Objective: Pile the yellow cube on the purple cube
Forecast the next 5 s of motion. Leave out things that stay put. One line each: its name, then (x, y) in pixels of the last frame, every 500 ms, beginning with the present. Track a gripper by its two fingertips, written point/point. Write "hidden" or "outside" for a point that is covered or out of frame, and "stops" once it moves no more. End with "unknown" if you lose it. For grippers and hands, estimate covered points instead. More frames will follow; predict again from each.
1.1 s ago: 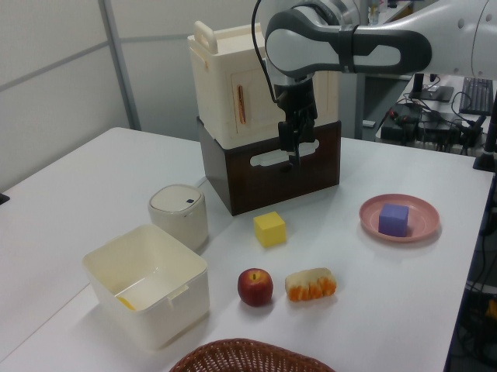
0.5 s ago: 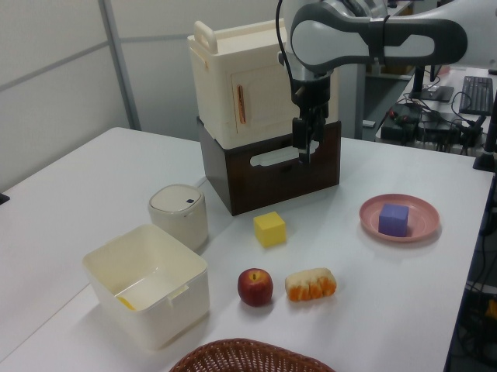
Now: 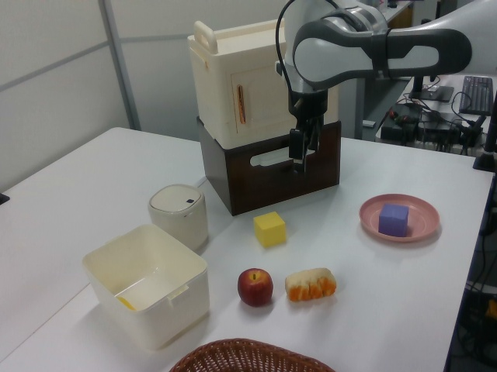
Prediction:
yellow cube: (269, 229) (269, 229) (269, 229) (269, 229) (271, 230) (276, 212) (318, 192) (364, 176) (389, 181) (393, 194) (393, 200)
gripper: (313, 149)/(301, 170) (300, 153)/(292, 174) (286, 171)/(285, 194) (273, 201)/(276, 225) (264, 218)/(269, 240) (266, 205)/(268, 219) (319, 176)/(320, 187) (362, 168)/(362, 178) (381, 174)/(381, 185) (386, 187)/(386, 197) (385, 189)/(385, 201)

